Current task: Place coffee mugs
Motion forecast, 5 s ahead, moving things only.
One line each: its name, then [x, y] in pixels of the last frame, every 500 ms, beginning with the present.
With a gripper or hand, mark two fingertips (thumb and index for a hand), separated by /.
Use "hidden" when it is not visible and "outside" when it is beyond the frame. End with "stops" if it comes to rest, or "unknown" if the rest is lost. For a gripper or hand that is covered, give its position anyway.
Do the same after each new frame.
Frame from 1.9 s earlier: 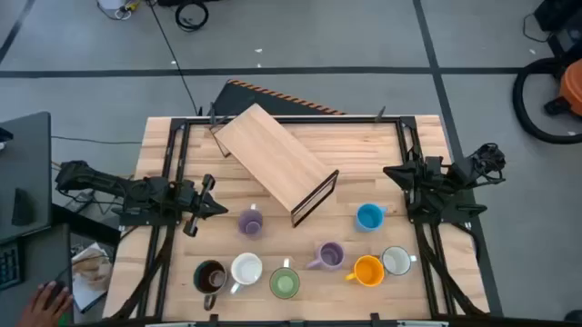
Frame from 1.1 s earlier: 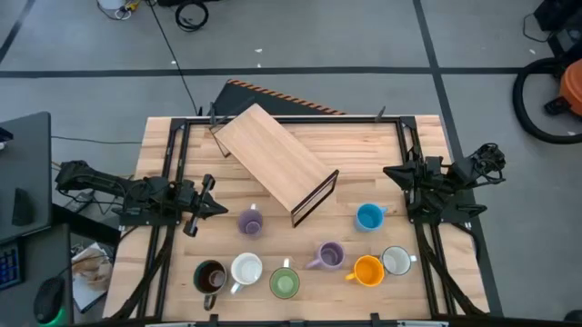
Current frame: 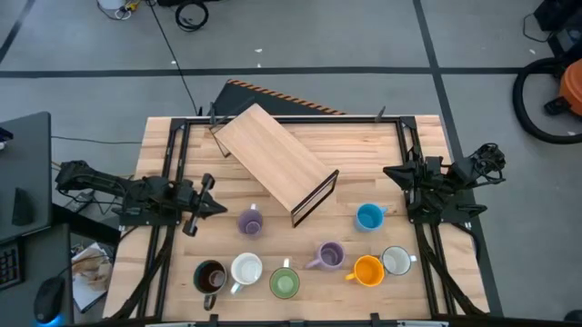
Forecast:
robot's left gripper: [226, 210]/[226, 210] [222, 206]/[222, 206] [217, 203]/[217, 203] [213, 174]/[213, 174] [217, 161]/[217, 163] [224, 164]/[226, 170] [225, 166]/[226, 171] [225, 166]/[226, 171] [225, 166]/[226, 171] [225, 166]/[226, 171] [227, 175]/[227, 180]
robot's right gripper: [383, 169]/[383, 168] [385, 166]/[385, 165] [399, 138]/[399, 137] [388, 152]/[388, 151] [359, 195]/[359, 190] [354, 213]/[355, 204] [362, 225]/[362, 216] [368, 233]/[370, 220] [363, 228]/[365, 220] [364, 217]/[364, 216] [363, 182]/[363, 181]

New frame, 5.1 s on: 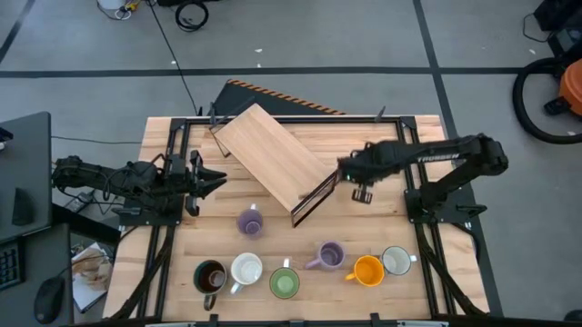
robot's left gripper: [227, 175]/[227, 180] [227, 175]/[227, 180] [223, 163]/[224, 167] stops
robot's right gripper: [360, 174]/[360, 173] [342, 148]/[342, 147] [306, 148]/[306, 147] [306, 167]/[306, 166] [309, 169]/[309, 168] [305, 170]/[305, 165] [315, 166]/[313, 157] [320, 166]/[315, 158] [321, 165]/[316, 159] [315, 170]/[315, 168] [312, 174]/[312, 173]

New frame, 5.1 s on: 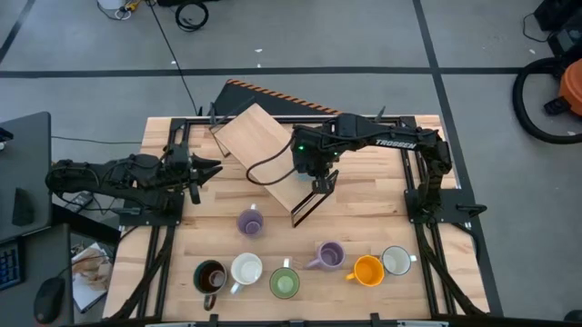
blue mug: [307, 163] [306, 164] [306, 164] hidden hidden hidden hidden [296, 151] [294, 147] [291, 143] [288, 138]
robot's right gripper: [308, 175]/[308, 174] [306, 174]/[305, 171] [301, 171]/[300, 164] [306, 173]/[303, 166] [311, 174]/[305, 163] [309, 167]/[304, 156] [303, 161]/[297, 151] [303, 160]/[296, 152] [303, 153]/[296, 145] [299, 154]/[292, 147] [295, 148]/[288, 143]

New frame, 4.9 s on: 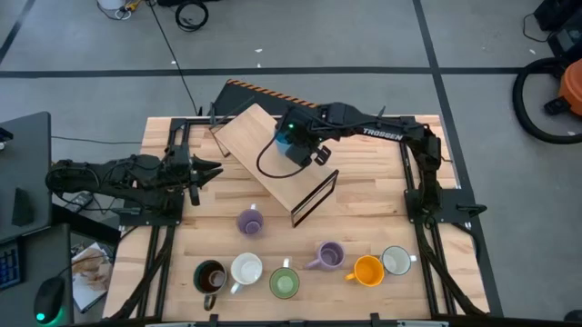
blue mug: [288, 139] [285, 134] [278, 132] [268, 137] [265, 134] [263, 133] [261, 132] [260, 132] [259, 130] [256, 125] [255, 122]
human hand: outside outside [328, 325]/[325, 312] [323, 325]/[319, 315] [322, 325]/[317, 323] [324, 325]/[317, 321] [320, 325]/[309, 322] [317, 325]/[301, 322] [314, 325]/[296, 317] [309, 325]/[289, 311] [310, 324]/[289, 306]
robot's left gripper: [222, 165]/[223, 170] [222, 165]/[223, 170] [222, 165]/[223, 170] [222, 165]/[223, 170] [222, 165]/[223, 170] [224, 158]/[226, 162] [232, 143]/[238, 150] [243, 140]/[250, 150] [244, 134]/[252, 144] [242, 129]/[250, 138] [236, 122]/[245, 131]
robot's right gripper: [295, 149]/[289, 144] [289, 143]/[283, 138] [286, 140]/[280, 136] [281, 141]/[276, 136] [276, 136]/[271, 131] [275, 133]/[271, 127] [274, 128]/[271, 122] [273, 125]/[270, 118] [273, 121]/[270, 114] [268, 117]/[265, 110] [266, 115]/[264, 108]

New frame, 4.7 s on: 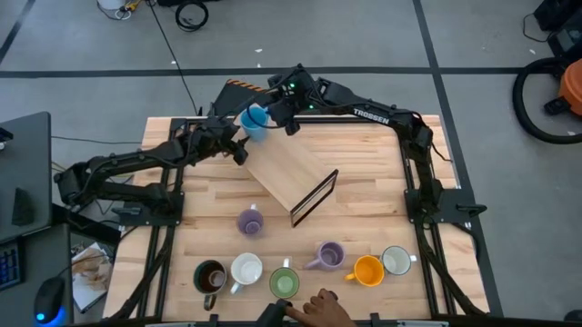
human hand: [307, 325]/[286, 309] [311, 322]/[291, 304] [315, 320]/[296, 299] [317, 317]/[299, 295] [317, 315]/[298, 292] [316, 313]/[297, 291] [314, 311]/[295, 290] [314, 308]/[295, 288] [318, 305]/[298, 284] [318, 309]/[299, 287] [320, 317]/[303, 295]
robot's left gripper: [240, 127]/[249, 136] [236, 121]/[245, 130] [236, 121]/[245, 130] [238, 118]/[247, 128] [238, 117]/[247, 126] [236, 114]/[246, 123] [237, 117]/[246, 126] [237, 117]/[246, 126] [237, 117]/[246, 126] [235, 121]/[244, 130] [237, 126]/[245, 136]
robot's right gripper: [265, 115]/[263, 108] [268, 114]/[265, 107] [272, 112]/[269, 105] [273, 109]/[271, 102] [273, 108]/[271, 101] [271, 108]/[269, 101] [268, 111]/[267, 104] [268, 108]/[266, 101] [270, 104]/[269, 97] [273, 106]/[271, 99] [271, 109]/[271, 102]

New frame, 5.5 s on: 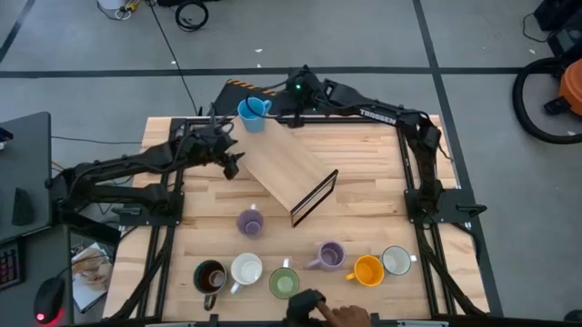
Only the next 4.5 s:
robot's left gripper: [239, 143]/[245, 154] [244, 170]/[248, 182] [240, 196]/[243, 206] [243, 217]/[244, 228] [241, 220]/[235, 230] [245, 223]/[237, 228] [237, 228]/[236, 229] [228, 218]/[228, 219] [231, 212]/[232, 213] [232, 207]/[234, 209]
robot's right gripper: [282, 100]/[282, 93] [290, 114]/[291, 107] [290, 138]/[290, 131] [290, 140]/[290, 133] [287, 139]/[287, 132] [286, 142]/[286, 134] [287, 143]/[287, 135] stops

